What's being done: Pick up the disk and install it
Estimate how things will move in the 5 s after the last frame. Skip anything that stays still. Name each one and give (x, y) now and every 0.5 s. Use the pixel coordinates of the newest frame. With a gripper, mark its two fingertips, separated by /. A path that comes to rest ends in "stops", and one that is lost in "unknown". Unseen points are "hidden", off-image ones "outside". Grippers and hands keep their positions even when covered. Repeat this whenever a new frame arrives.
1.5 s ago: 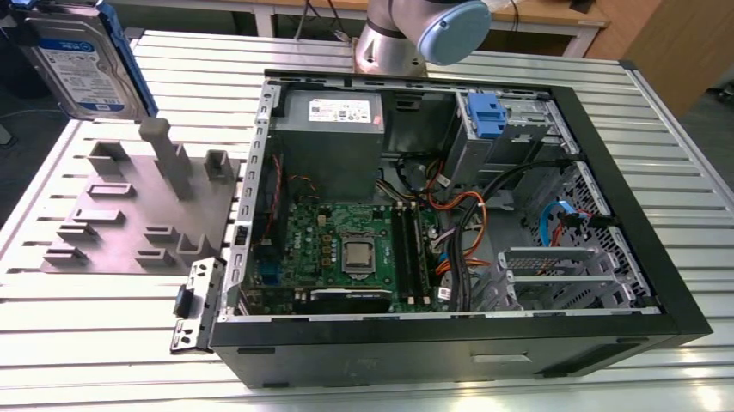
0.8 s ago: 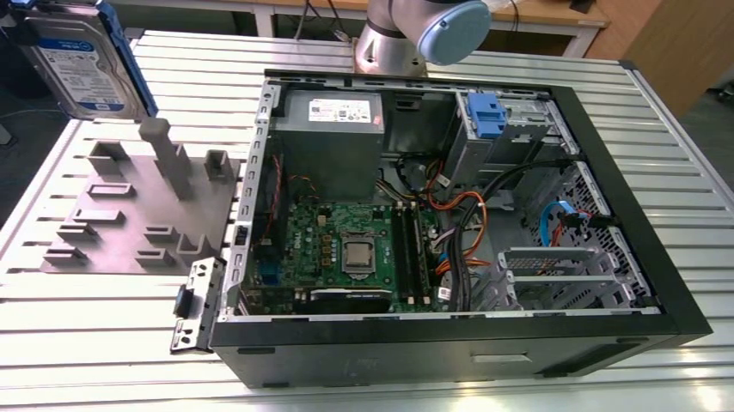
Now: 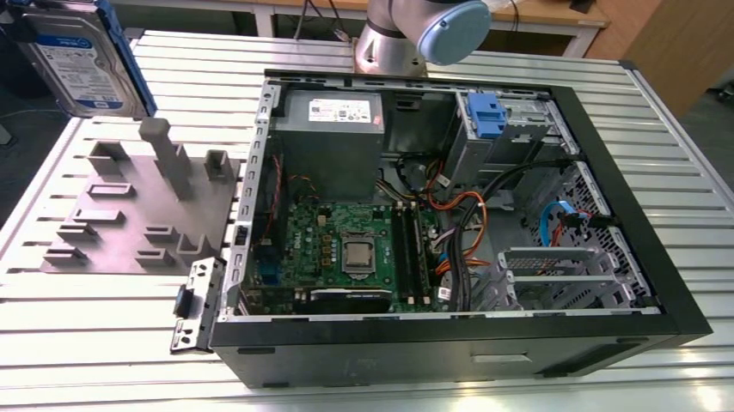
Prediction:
hard drive in blue caddy: (83, 58) (82, 57) (82, 56) (81, 55) (80, 54) (79, 53) (78, 51) (77, 49) (76, 47) stops
gripper: (44, 25)/(32, 38) (43, 24)/(31, 37) (43, 23)/(30, 36) (42, 21)/(30, 35) (42, 20)/(29, 34) (41, 19)/(28, 32) (40, 17)/(27, 30) (38, 15)/(26, 28) (37, 13)/(24, 26) (35, 10)/(22, 23) (34, 7)/(20, 20)

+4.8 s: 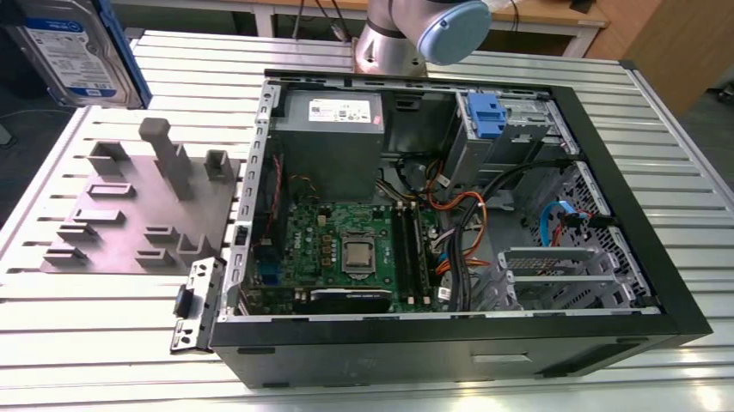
hard drive in blue caddy: (73, 44) (72, 41) (71, 38) (70, 36) (69, 34) (68, 32) (66, 30) (65, 28) (64, 26) (63, 24) (61, 21)
gripper: (34, 8)/(21, 22) (33, 5)/(19, 18) (31, 2)/(17, 15) outside/(15, 12) outside/(13, 9) outside/(12, 6) outside/(10, 4) outside/(8, 2) outside outside outside

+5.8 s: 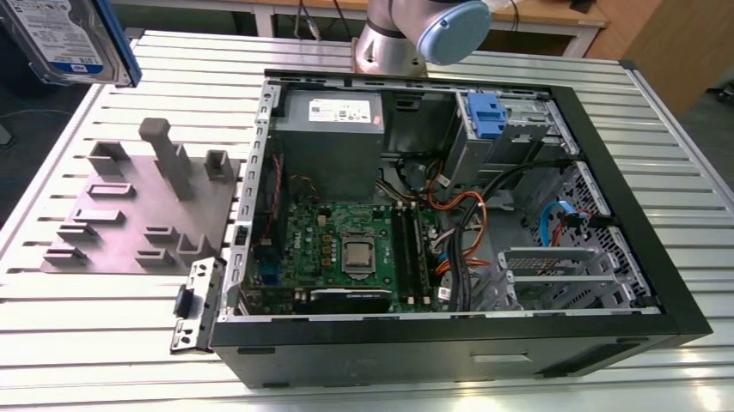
hard drive in blue caddy: (58, 17) (57, 14) (56, 11) (55, 8) (53, 5) (52, 2) (50, 0) stops

